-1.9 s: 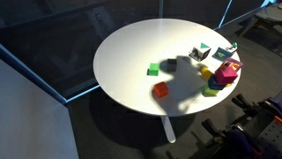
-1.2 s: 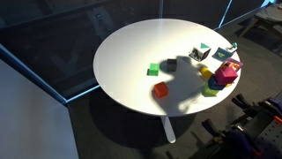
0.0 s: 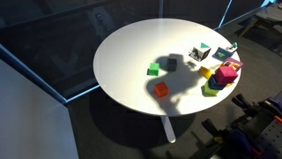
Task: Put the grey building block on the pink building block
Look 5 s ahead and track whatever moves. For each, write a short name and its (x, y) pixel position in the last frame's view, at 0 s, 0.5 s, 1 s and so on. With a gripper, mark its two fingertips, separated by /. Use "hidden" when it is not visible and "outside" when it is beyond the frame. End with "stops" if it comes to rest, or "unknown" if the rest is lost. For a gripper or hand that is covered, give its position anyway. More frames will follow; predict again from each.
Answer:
gripper: outside outside/(209, 1) (214, 23)/(198, 29) (206, 36)/(191, 43) (199, 41)/(183, 46) (198, 42)/(182, 47) (195, 45)/(179, 49) (189, 53)/(174, 56) (184, 55)/(168, 57) (180, 54)/(165, 57) (179, 56)/(164, 58)

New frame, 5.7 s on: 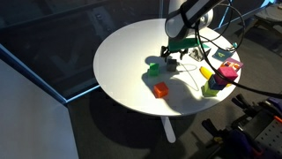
grey building block: (172, 65) (172, 65) (174, 64) (176, 58) (186, 55) (196, 51) (206, 48) (214, 51) (223, 54) (231, 59) (233, 60)
gripper: (180, 59)/(166, 61) (179, 62)/(167, 64) (177, 62)/(169, 64) (180, 56)/(172, 58) (186, 48)/(177, 50) (198, 43)/(188, 47) (210, 44)/(201, 48) (218, 47)/(209, 52) (228, 49)/(218, 55) (235, 54)/(225, 60) (237, 55)/(227, 61)

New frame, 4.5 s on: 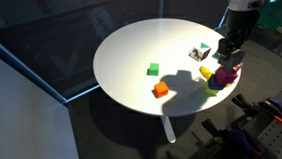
grey building block: (231, 59) (233, 60) (231, 63) (231, 64) (231, 66) stops
gripper: (235, 54)/(226, 60) (237, 55)/(227, 61) (234, 57)/(224, 63) (235, 59)/(225, 65) (235, 61)/(226, 66) (235, 62)/(225, 67) (235, 61)/(225, 67) (239, 58)/(222, 67) (237, 51)/(220, 60) (231, 40)/(213, 48) (227, 30)/(209, 38)

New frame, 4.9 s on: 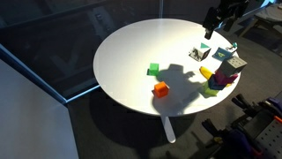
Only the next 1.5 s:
gripper: (226, 31)/(208, 39) (240, 24)/(223, 33) (255, 18)/(237, 27) (264, 7)/(244, 16)

